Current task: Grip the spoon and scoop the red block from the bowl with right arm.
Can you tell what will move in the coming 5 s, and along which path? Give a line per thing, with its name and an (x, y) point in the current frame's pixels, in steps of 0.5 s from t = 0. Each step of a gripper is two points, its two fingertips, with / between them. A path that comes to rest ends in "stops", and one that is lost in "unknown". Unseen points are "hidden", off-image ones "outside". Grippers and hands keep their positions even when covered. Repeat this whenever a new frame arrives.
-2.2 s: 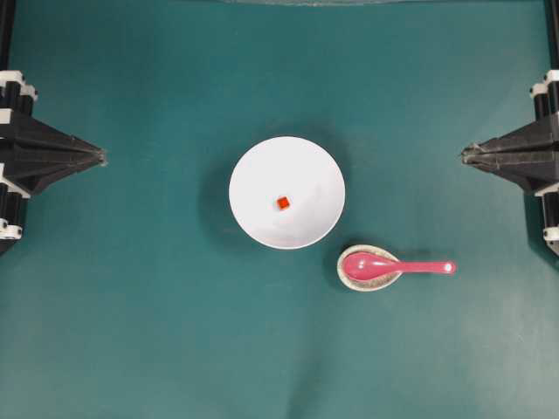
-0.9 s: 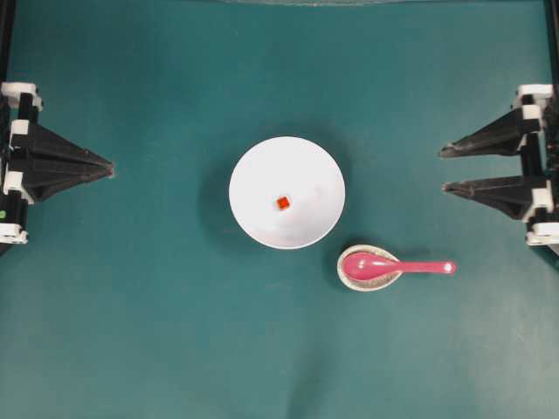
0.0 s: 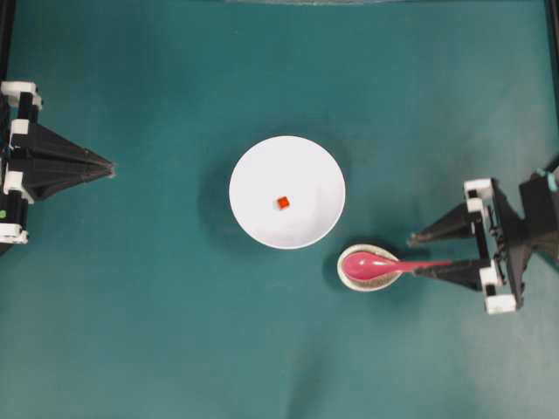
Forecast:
robot's right gripper: (422, 279)/(415, 229) (417, 292)/(412, 243) (416, 289)/(413, 242) (415, 290)/(412, 245) (415, 287)/(413, 244) (415, 285)/(413, 243) (414, 279)/(413, 249) (412, 290)/(410, 249) (414, 290)/(412, 246) (413, 290)/(411, 246) (413, 283)/(411, 252)

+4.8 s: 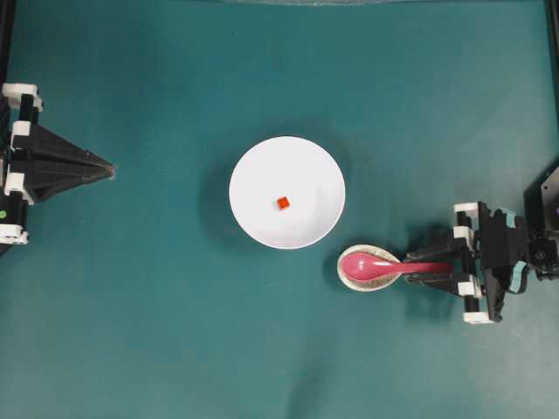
pink spoon: (393, 267) (393, 266) (391, 254) (383, 225) (360, 195) (337, 178) (321, 179) (320, 178) (315, 199) (303, 198) (292, 196)
small red block: (283, 203) (283, 203) (283, 203) (283, 203) (283, 203) (283, 203) (283, 203) (283, 203) (282, 202) (274, 194) (267, 186)
robot's right gripper: (413, 287)/(411, 248) (413, 282)/(411, 252) (412, 270)/(411, 239) (408, 243)/(406, 209) (394, 210)/(393, 177) (373, 186)/(374, 154) (353, 185)/(358, 156) (348, 185)/(354, 155) (339, 205)/(344, 176) (335, 210)/(340, 181) (309, 202)/(314, 173)

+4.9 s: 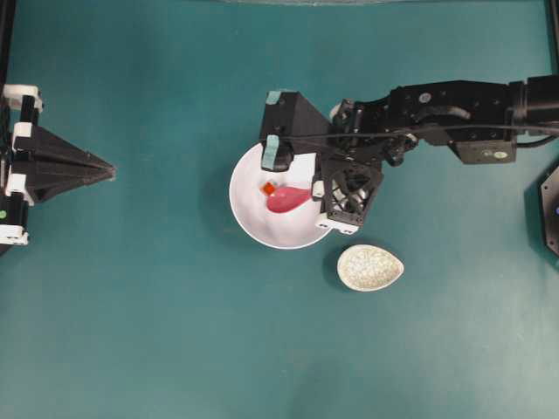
pink spoon: (293, 198) (289, 191) (285, 184) (280, 179) (282, 176) (296, 174) (315, 173) (308, 172) (295, 167) (296, 168) (305, 168)
small red block: (268, 188) (264, 182) (261, 177) (256, 175) (259, 175) (272, 173) (288, 170) (279, 169) (262, 164) (265, 167) (274, 165)
robot's right gripper: (315, 205)/(320, 176) (314, 203)/(319, 174) (318, 195)/(324, 166) (302, 186)/(309, 158) (302, 180)/(309, 152) (317, 187)/(323, 158) (341, 188)/(346, 158) (344, 194)/(348, 164) (321, 184)/(325, 152) (323, 185)/(327, 153) (335, 184)/(338, 151)

